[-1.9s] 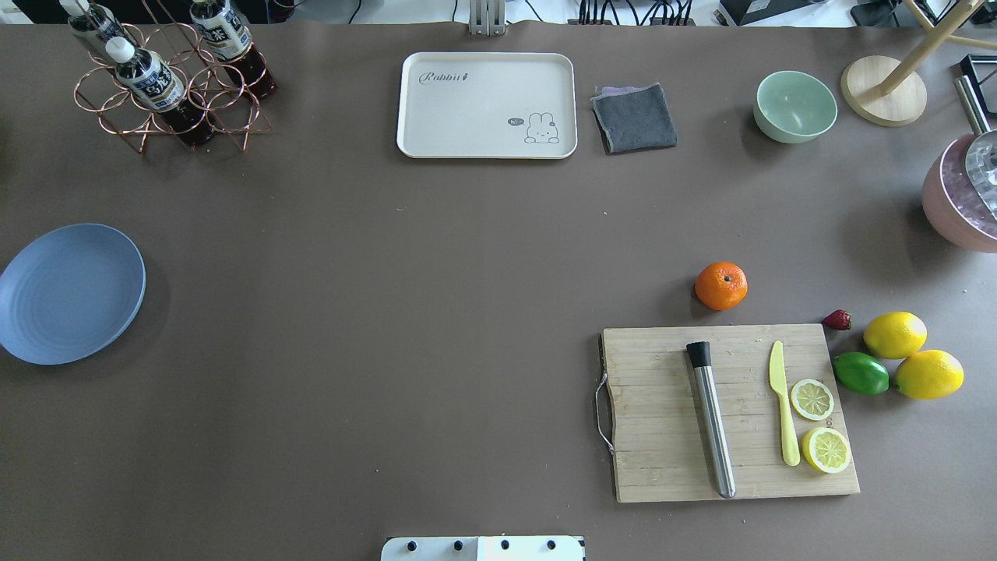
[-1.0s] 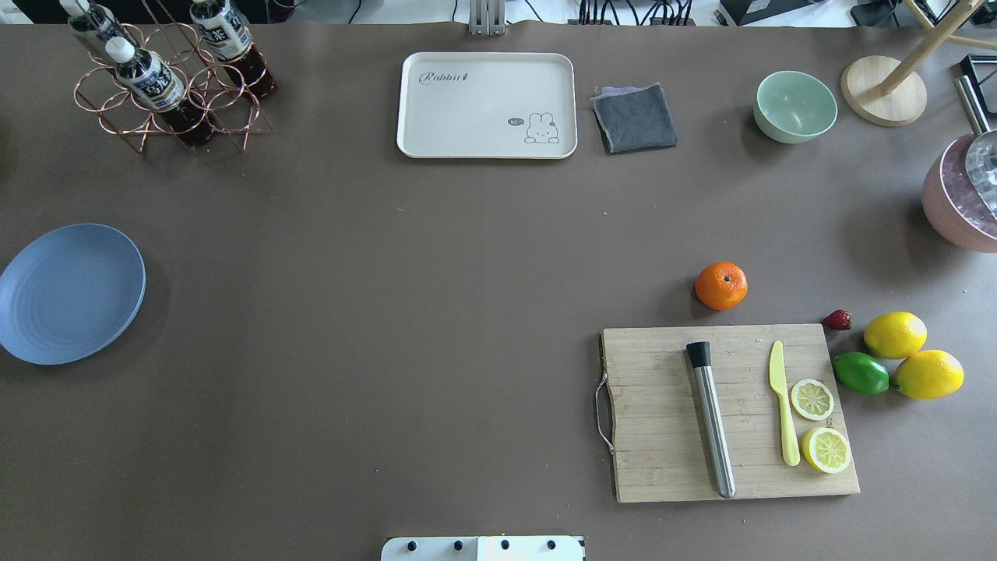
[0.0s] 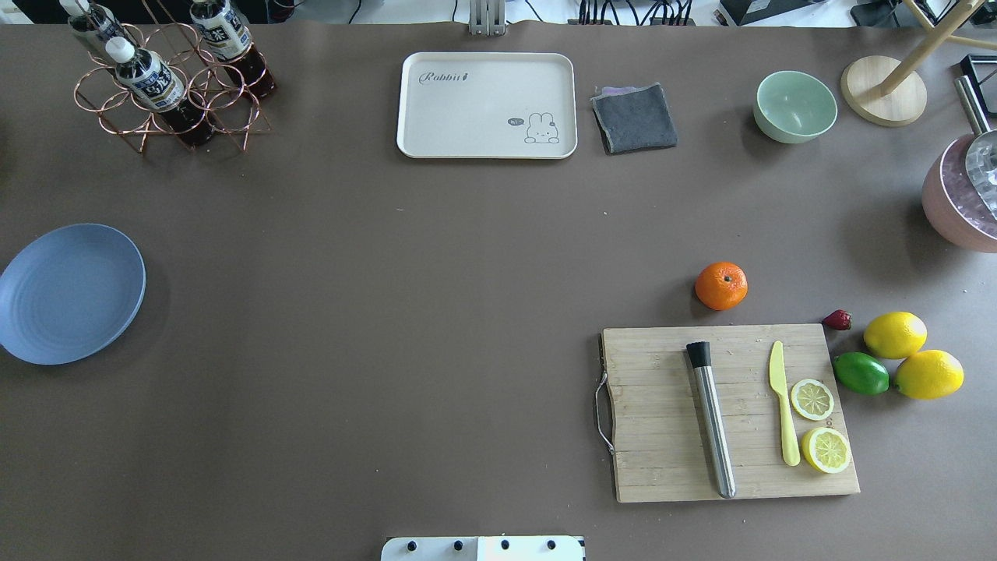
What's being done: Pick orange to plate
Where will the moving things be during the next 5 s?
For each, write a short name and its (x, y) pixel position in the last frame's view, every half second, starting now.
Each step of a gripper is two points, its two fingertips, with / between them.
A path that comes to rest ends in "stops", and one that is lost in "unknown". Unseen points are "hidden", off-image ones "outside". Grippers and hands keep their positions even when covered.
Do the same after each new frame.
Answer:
blue plate: (69, 295) (69, 295) (69, 295) (69, 295) (69, 295) (69, 295) (69, 295) (69, 294) (78, 291) (158, 254) (263, 270)
robot's left gripper: outside outside outside outside outside outside/(19, 275) outside/(35, 284) (1, 290)/(39, 292) (28, 286)/(34, 286) (85, 254)/(88, 253) (230, 255)/(233, 254)
robot's right gripper: outside outside outside outside outside outside outside outside outside outside (863, 222)/(917, 223)

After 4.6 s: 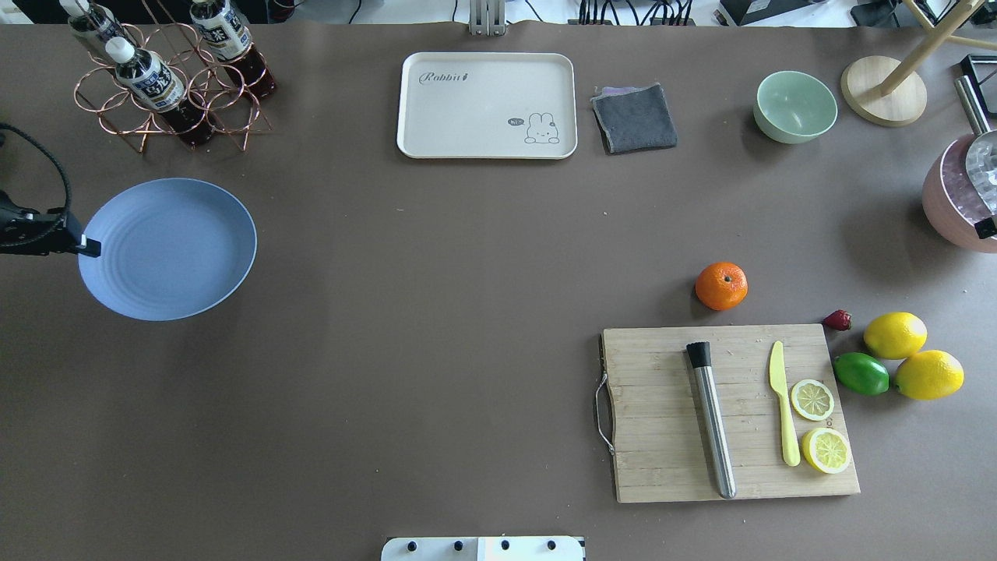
blue plate: (168, 249) (276, 272) (384, 296) (468, 319) stops
orange: (721, 285) (721, 285) (721, 285) (721, 285) (721, 285) (721, 285) (721, 285) (714, 284) (671, 277) (606, 292) (536, 316)
robot's left gripper: (100, 253)/(103, 252) (250, 260)/(253, 258) (373, 312)/(376, 310) (401, 339)/(403, 338) (402, 345)/(406, 343) (381, 354)/(417, 333) (371, 358)/(418, 331) (368, 359)/(415, 332) (366, 357)/(412, 331) (293, 349)/(342, 325) (245, 342)/(294, 318)
robot's right gripper: (980, 233)/outside (848, 224)/(902, 225) (749, 241)/(806, 247) (730, 244)/(787, 254) (719, 258)/(776, 268) (710, 277)/(767, 283) (701, 290)/(757, 294) (689, 287)/(734, 290) (660, 272)/(705, 276) (537, 309)/(585, 318) (469, 322)/(515, 334)

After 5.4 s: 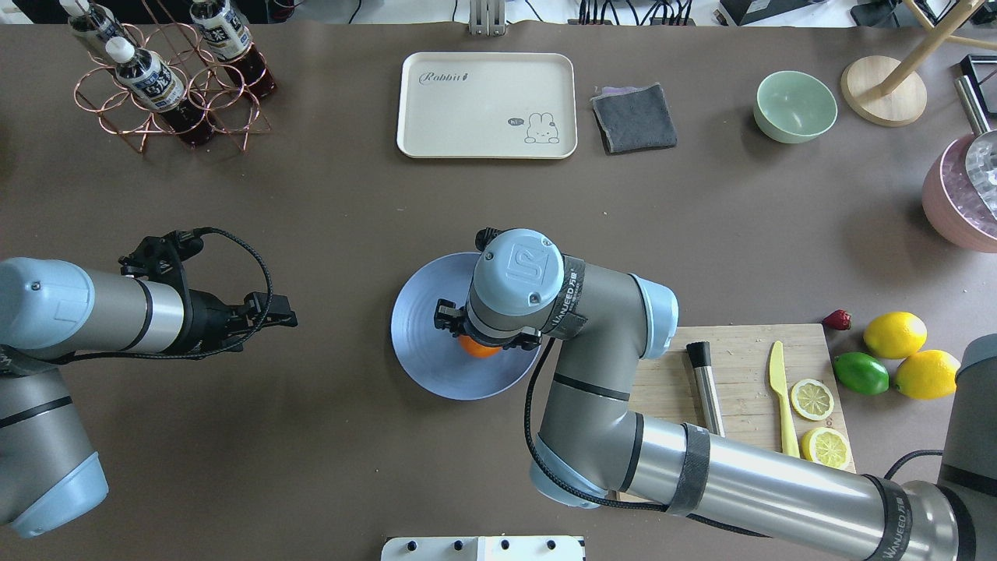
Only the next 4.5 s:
robot's left gripper: (245, 344)/(294, 320) (247, 347)/(297, 324) (222, 342)/(273, 324) (61, 328)/(113, 322) outside outside outside outside outside outside
robot's right gripper: (460, 330)/(505, 341) (457, 334)/(504, 344) (490, 309)/(549, 322) (666, 278)/(725, 279) (847, 281)/(906, 270) outside outside outside outside outside

